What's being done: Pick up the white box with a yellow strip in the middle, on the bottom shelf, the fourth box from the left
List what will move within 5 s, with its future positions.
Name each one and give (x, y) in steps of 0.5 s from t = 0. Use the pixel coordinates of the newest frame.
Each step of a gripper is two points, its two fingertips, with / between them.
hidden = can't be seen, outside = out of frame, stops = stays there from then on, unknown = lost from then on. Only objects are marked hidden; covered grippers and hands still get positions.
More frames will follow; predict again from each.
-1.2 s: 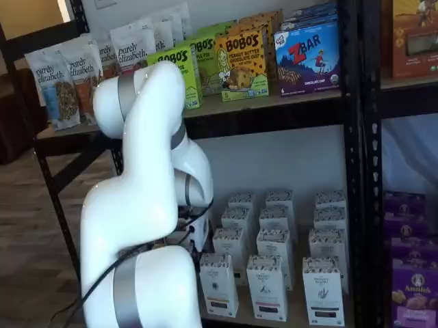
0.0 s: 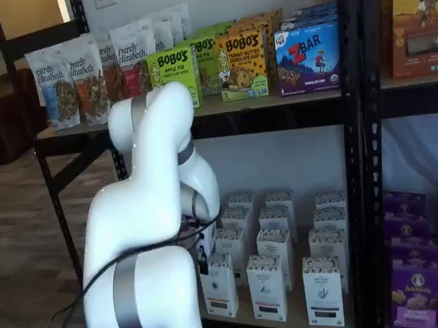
gripper: (205, 267)/(211, 246) (207, 266)/(214, 245) (211, 266)/(217, 245) (213, 266)/(219, 246) (214, 270)/(219, 251) (213, 273)/(219, 254) (214, 275)/(219, 255) (215, 273)/(220, 258) (215, 274)/(219, 259) stops

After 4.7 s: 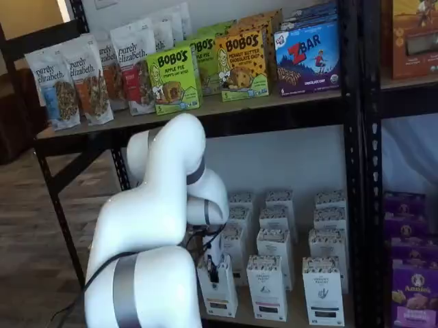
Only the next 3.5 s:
white box with yellow strip: (218, 286) (216, 287) (213, 290) (208, 295) (203, 297) (199, 293) (195, 281) (192, 270)
gripper: (215, 272)/(218, 261) (213, 274)/(216, 262) (209, 276)/(212, 264) (203, 282)/(207, 270) (198, 284)/(202, 271) (192, 276)/(196, 262) (187, 264)/(192, 251) (184, 252)/(190, 239)

